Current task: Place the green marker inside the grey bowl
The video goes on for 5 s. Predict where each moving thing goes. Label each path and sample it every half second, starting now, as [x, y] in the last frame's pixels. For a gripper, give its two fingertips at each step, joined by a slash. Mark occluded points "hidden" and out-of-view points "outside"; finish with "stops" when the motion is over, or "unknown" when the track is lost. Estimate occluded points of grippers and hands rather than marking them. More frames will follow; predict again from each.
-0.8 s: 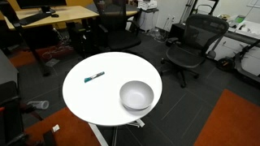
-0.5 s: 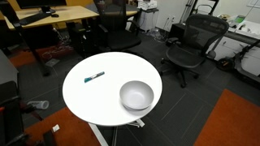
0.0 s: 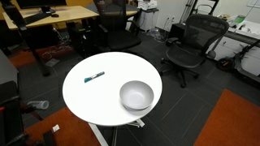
green marker: [94, 77] [94, 77] [94, 77] [94, 77] [94, 77] [94, 77] [94, 77] [95, 77] [97, 72] [107, 67] [118, 65]
gripper: [28, 34]/[22, 28] [57, 47]/[50, 41] [77, 60]/[71, 53] [89, 68]/[82, 61] [95, 74]/[89, 66] [97, 77]/[91, 70] [98, 79]/[94, 73] [97, 78]/[96, 76] [98, 72]/[97, 71] [107, 64]/[106, 63] [121, 66]/[121, 64]

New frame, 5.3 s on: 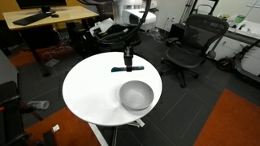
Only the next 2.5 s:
green marker: [128, 69] [131, 81] [133, 88] [134, 94] [135, 100] [135, 100]
gripper: [130, 71]/[130, 69] [133, 84]/[133, 81] [136, 88]/[137, 86] [140, 89]/[141, 84] [141, 90]/[143, 79] [141, 91]/[143, 78]

